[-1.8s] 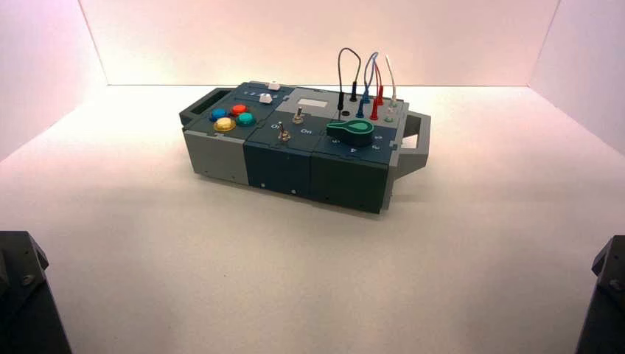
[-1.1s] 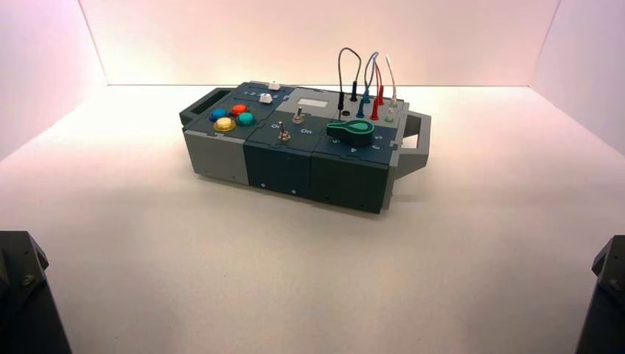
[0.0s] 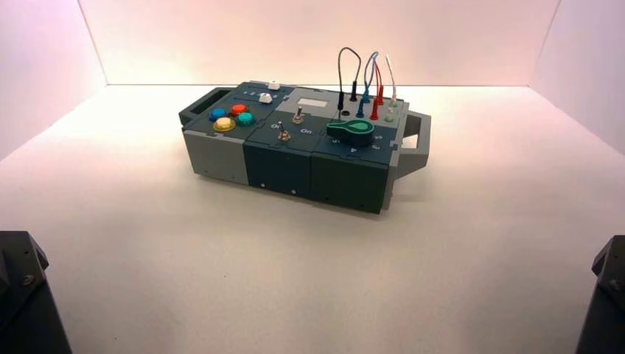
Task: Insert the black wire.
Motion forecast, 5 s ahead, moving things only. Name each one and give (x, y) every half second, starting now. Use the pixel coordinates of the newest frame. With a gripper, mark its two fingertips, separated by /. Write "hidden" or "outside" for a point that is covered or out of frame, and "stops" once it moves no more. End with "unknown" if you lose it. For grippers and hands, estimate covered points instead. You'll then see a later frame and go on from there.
robot's left gripper: outside outside outside outside (207, 8)/(207, 9) (209, 9)/(210, 9) (209, 8)/(210, 8) (212, 2)/(212, 2) (211, 3)/(211, 3) (211, 5)/(212, 5) (212, 11)/(212, 11)
robot's right gripper: outside outside outside (405, 8)/(453, 1) (368, 40)/(410, 29) (342, 62)/(383, 47) (333, 72)/(373, 56) (329, 85)/(368, 68) (331, 95)/(363, 79) (347, 93)/(348, 92) (348, 88)/(349, 88)

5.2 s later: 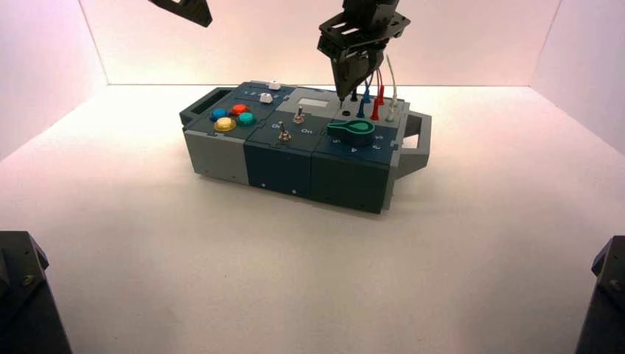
robot's right gripper: (347, 84)/(348, 84) (351, 82)/(353, 81) (351, 88)/(353, 87) (350, 90)/(351, 89) (352, 89)/(354, 88) (353, 84)/(355, 83) (352, 94)/(354, 93) (351, 101)/(352, 100) (343, 107)/(358, 97) (336, 91)/(367, 72) (344, 64)/(379, 48)

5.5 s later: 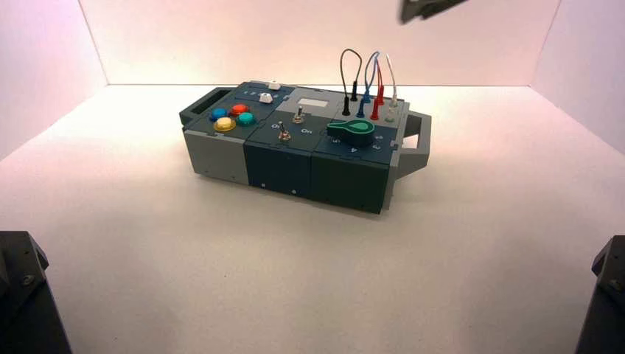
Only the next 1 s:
robot's right gripper: (386, 10)/(432, 2) outside outside

